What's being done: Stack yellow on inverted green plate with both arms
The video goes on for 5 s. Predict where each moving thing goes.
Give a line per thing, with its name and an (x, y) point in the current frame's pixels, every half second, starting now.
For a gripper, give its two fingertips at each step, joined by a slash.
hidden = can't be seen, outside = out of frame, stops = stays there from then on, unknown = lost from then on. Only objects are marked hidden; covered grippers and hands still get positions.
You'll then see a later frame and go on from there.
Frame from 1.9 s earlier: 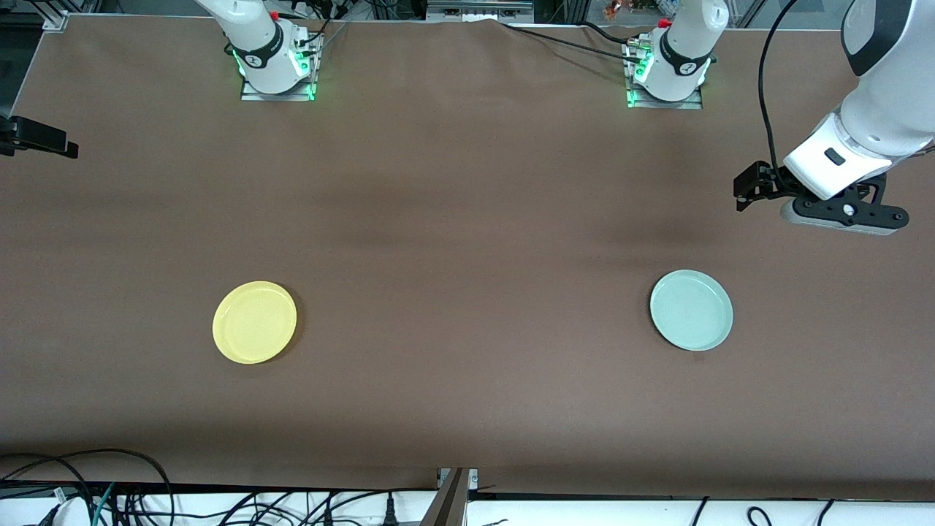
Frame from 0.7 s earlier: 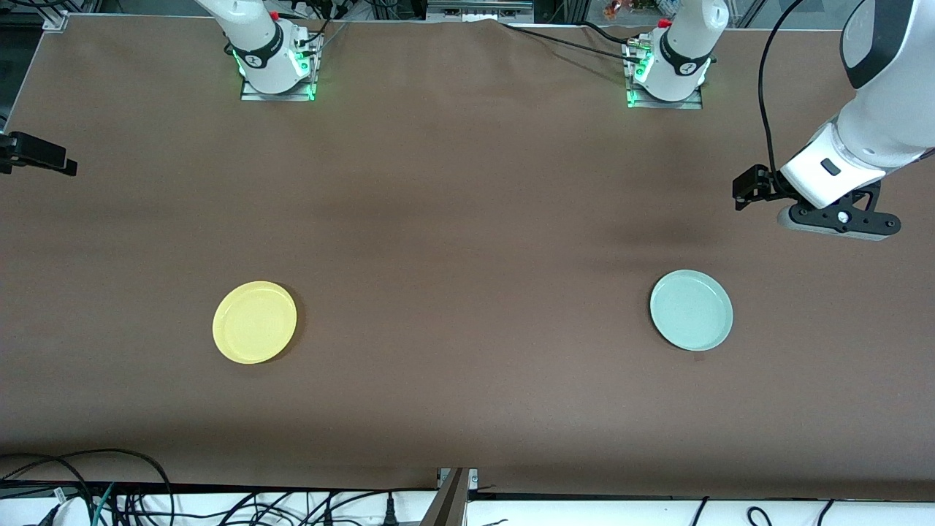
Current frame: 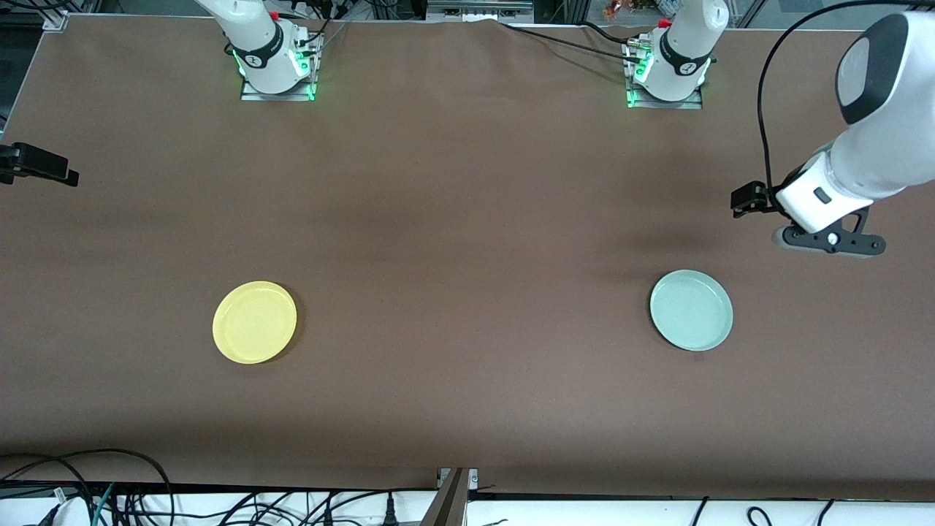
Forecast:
green plate: (691, 310) (691, 310) (691, 310) (691, 308) (691, 306) (691, 301) (686, 294) (674, 278) (629, 265) (586, 253) (566, 250)
robot's left gripper: (737, 212)/(791, 219) (712, 279)/(758, 288) (724, 302)/(761, 325) (713, 311)/(746, 335) (719, 319)/(729, 326) (727, 323)/(729, 325) (725, 317)/(726, 319) (717, 302)/(719, 304) (649, 278)/(650, 279) (599, 257)/(600, 258) (566, 249)/(567, 249)
robot's right gripper: (14, 177)/(74, 180) (14, 178)/(74, 180) (15, 178)/(75, 181) (15, 178)/(75, 181) (14, 180)/(74, 183) (14, 181)/(74, 183) (14, 183)/(73, 186) (14, 185)/(74, 187) (16, 190)/(75, 193) (53, 230)/(106, 233) (127, 294)/(170, 297)

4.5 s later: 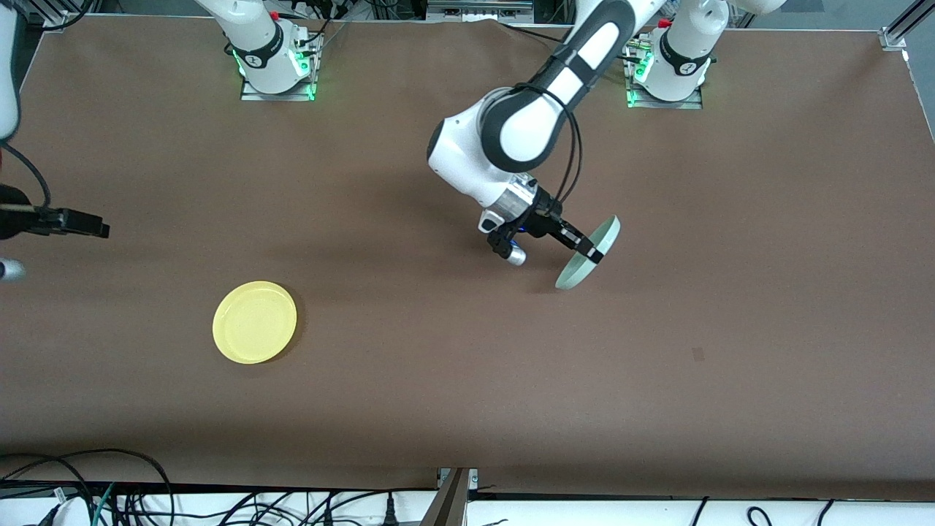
green plate: (587, 253) (567, 250) (547, 248) (527, 246) (523, 249) stops
yellow plate: (254, 321) (254, 321) (254, 321) (254, 321) (254, 321) (254, 321) (268, 326) (300, 325) (396, 301) (488, 277) (505, 266)
robot's left gripper: (600, 257)/(601, 258) (568, 250)/(569, 250) (543, 239)/(544, 239) (532, 229)/(533, 229) (510, 219)/(519, 216) (474, 232)/(507, 228) (467, 256)/(508, 247) (561, 276)/(611, 274) (696, 280)/(754, 278) (745, 228)/(803, 226) (770, 204)/(829, 206)
robot's right gripper: (49, 228)/(104, 230) (121, 291)/(165, 293) (169, 317)/(205, 322) (190, 322)/(224, 328) (197, 318)/(231, 323) (204, 318)/(229, 321) (219, 319)/(220, 319) (254, 327)/(255, 327) (356, 309)/(357, 309) (448, 267)/(449, 267) (481, 245)/(482, 245)

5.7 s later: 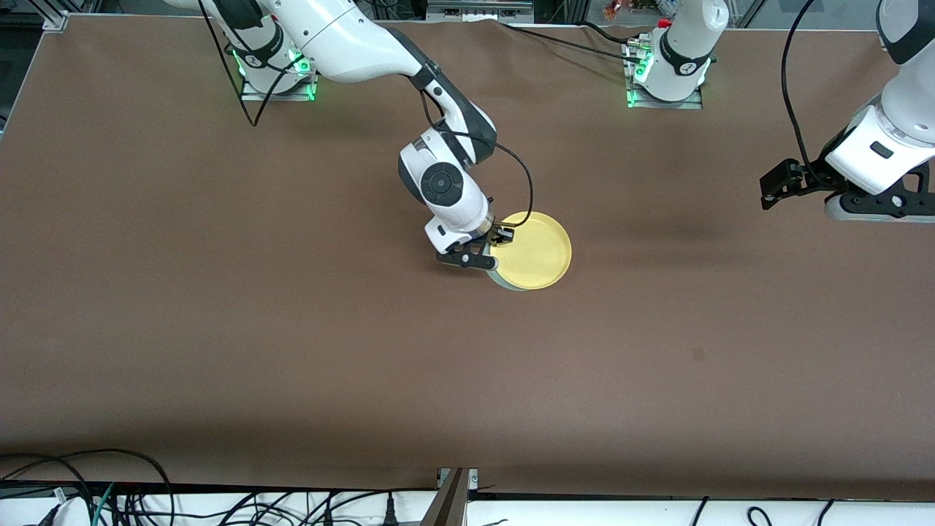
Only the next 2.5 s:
robot's right gripper: (493, 243)/(494, 243) (490, 238)/(491, 238) (483, 234)/(488, 235) (409, 273)/(443, 279) (293, 290)/(339, 293) (179, 273)/(226, 278)

